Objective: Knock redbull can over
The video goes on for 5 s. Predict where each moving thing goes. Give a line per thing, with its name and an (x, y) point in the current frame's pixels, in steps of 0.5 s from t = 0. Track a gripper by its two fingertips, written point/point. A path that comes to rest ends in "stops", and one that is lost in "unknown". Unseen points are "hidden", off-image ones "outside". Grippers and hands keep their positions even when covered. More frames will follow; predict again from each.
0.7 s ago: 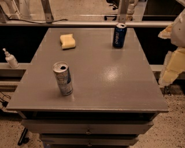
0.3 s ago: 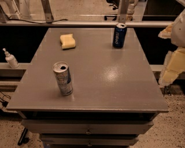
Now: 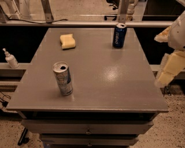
silver and blue Red Bull can: (63, 78) (63, 78) (63, 78) (63, 78) (63, 78) (63, 78) (63, 78) (63, 78) (64, 77) (66, 73) (73, 63)
white gripper with yellow fingers: (157, 85)/(155, 39) (137, 90)/(138, 47) (120, 94)/(124, 51) (106, 97)/(113, 55) (93, 99)/(101, 57) (80, 99)/(90, 58) (66, 99)/(78, 59) (56, 97)/(71, 60) (52, 91)/(65, 64) (54, 81)/(64, 65) (62, 70)/(70, 56)

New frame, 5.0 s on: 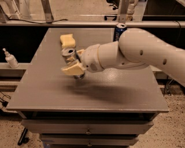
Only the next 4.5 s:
silver and blue Red Bull can: (73, 63) (81, 52) (80, 53) (76, 62) (72, 68) (68, 72) (66, 76) (65, 78) stops
white gripper with yellow fingers: (62, 70)/(70, 56) (74, 61)/(78, 47) (74, 65)/(77, 50) (70, 74)/(73, 59) (66, 80)/(69, 65) (63, 85)/(65, 69) (62, 93)/(61, 66) (64, 99)/(60, 63) (72, 98)/(72, 61) (79, 98)/(83, 60)

